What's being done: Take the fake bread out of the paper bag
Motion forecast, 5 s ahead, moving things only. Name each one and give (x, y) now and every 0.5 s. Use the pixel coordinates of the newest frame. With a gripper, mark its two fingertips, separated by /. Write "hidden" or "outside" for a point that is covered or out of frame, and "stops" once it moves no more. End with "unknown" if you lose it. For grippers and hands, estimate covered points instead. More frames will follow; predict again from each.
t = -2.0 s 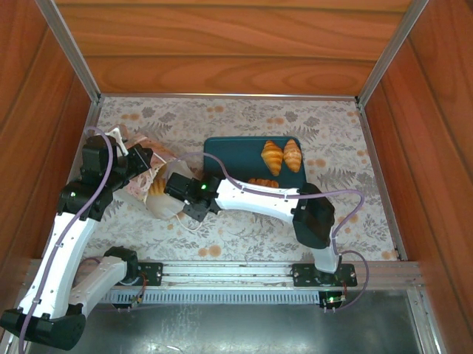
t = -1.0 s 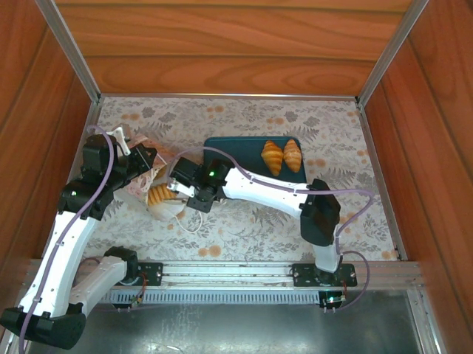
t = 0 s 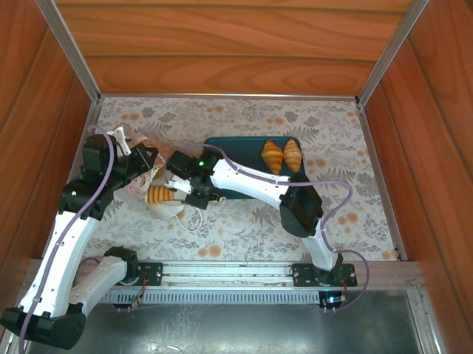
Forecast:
ridged long bread: (158, 194) (160, 194) (161, 194) (163, 194) (163, 192) (173, 187) (194, 189) (221, 169) (241, 154) (249, 153) (248, 155)
white-tipped tongs: (189, 197) (189, 197) (189, 196) (188, 196) (189, 195) (202, 197) (233, 206) (253, 194) (263, 181) (262, 171) (259, 168)
robot's right gripper: (197, 206)/(202, 193) (200, 213)/(209, 202) (199, 205)/(207, 191) (195, 206)/(201, 191) (195, 205)/(200, 193) (208, 206)/(215, 195) (235, 217)/(243, 207) (257, 204)/(268, 195) (265, 191)/(278, 185) (263, 177)/(275, 175) (258, 177)/(270, 174)

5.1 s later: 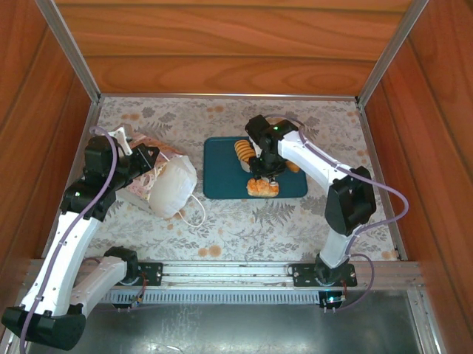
white-tipped tongs: (258, 167) (257, 164) (258, 164) (259, 163) (259, 162) (256, 161) (258, 162) (259, 162) (257, 164) (243, 177) (215, 185)
robot's right gripper: (257, 177)/(270, 174) (256, 171)/(271, 167) (250, 164)/(265, 159) (255, 166)/(268, 163) (256, 167)/(269, 163) (255, 170)/(269, 165) (258, 174)/(271, 168) (259, 172)/(272, 166) (257, 166)/(270, 160) (241, 195)/(252, 190) (202, 214)/(212, 204)

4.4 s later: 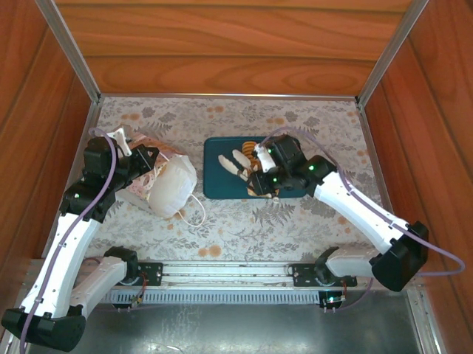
round brown bun: hidden hidden hidden hidden hidden hidden hidden hidden hidden (164, 184) (169, 195)
white-tipped tongs: (248, 176) (220, 184) (192, 192) (172, 196) (165, 192) (163, 187) (164, 185) (167, 185) (170, 185) (188, 200) (196, 209)
robot's right gripper: (247, 185)/(258, 180) (211, 215)/(220, 206) (191, 209)/(201, 197) (184, 201)/(194, 189) (179, 196)/(189, 184) (179, 192)/(189, 180) (180, 191)/(190, 180) (179, 191)/(187, 183) (184, 193)/(191, 186) (196, 209)/(203, 201) (204, 220)/(214, 208)

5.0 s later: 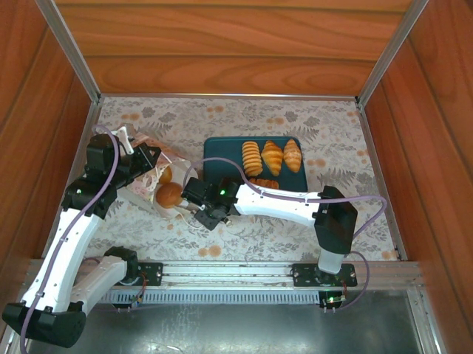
round brown bun: (169, 195) (169, 194) (169, 193) (169, 192) (170, 190) (190, 179) (233, 162) (279, 174) (296, 180) (293, 183) (291, 184)
white-tipped tongs: (196, 209) (193, 207) (190, 205) (191, 204) (192, 203) (216, 199) (256, 190) (291, 198) (303, 201) (300, 200) (297, 199)
robot's right gripper: (204, 220)/(214, 208) (197, 215)/(208, 201) (193, 215)/(205, 202) (191, 213)/(203, 200) (196, 211)/(206, 200) (216, 210)/(227, 199) (260, 194)/(275, 186) (293, 202)/(309, 201) (295, 211)/(310, 212) (291, 207)/(307, 208) (291, 206)/(309, 207)

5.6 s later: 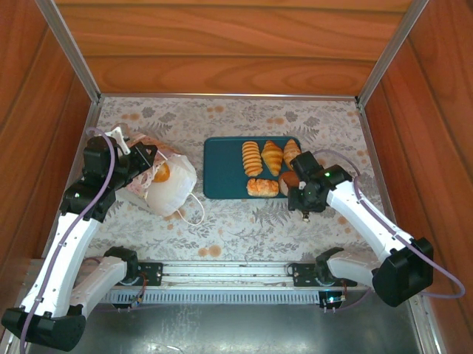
white-tipped tongs: (297, 198) (298, 197) (297, 198) (297, 198) (296, 197) (298, 197) (277, 195) (250, 193) (224, 192) (197, 201) (184, 198)
robot's right gripper: (291, 205)/(307, 206) (292, 203)/(307, 204) (292, 204)/(308, 206) (291, 204)/(309, 206) (291, 203)/(306, 205) (292, 204)/(310, 206) (289, 193)/(304, 195) (256, 190)/(267, 189) (222, 204)/(233, 198) (198, 217)/(208, 206) (191, 209)/(202, 196)

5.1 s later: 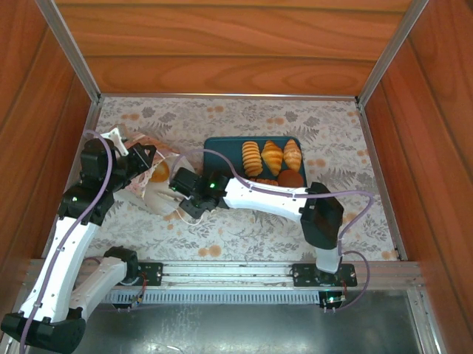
golden oval bread: (154, 170) (154, 170) (154, 170) (157, 175) (159, 178) (160, 181) (161, 183) (164, 185) (167, 186) (176, 185) (188, 188)
white-tipped tongs: (182, 196) (169, 187) (164, 185) (173, 188) (176, 190) (176, 192) (179, 195) (188, 198) (198, 201) (214, 202) (228, 206)
robot's right gripper: (188, 207)/(199, 194) (182, 197)/(193, 183) (180, 196)/(191, 182) (184, 198)/(193, 187) (197, 214)/(207, 202) (191, 209)/(204, 194) (190, 207)/(201, 192) (194, 206)/(202, 195) (203, 211)/(210, 201) (212, 210)/(219, 200) (245, 211)/(251, 201)

